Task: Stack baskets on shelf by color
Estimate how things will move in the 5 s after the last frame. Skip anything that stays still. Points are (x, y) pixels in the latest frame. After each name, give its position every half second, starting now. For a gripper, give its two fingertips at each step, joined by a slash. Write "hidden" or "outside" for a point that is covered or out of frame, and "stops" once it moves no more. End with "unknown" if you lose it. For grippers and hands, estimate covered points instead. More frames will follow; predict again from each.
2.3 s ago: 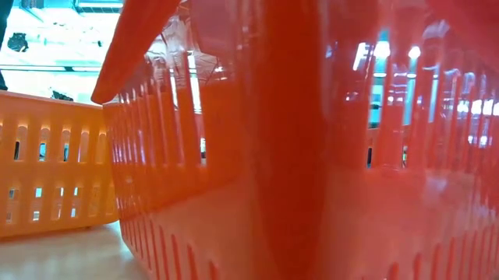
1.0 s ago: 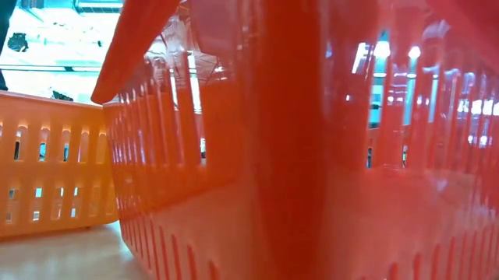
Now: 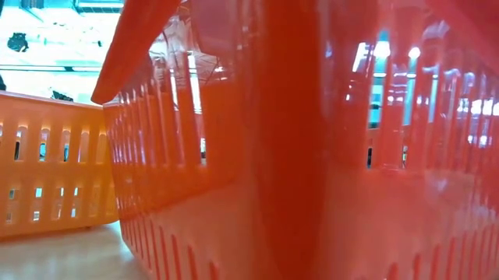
black robot gripper: outside outside outside (2, 130)/(29, 133) (6, 154)/(34, 156) (11, 180)/(39, 180) (14, 194)/(42, 194) outside outside outside outside

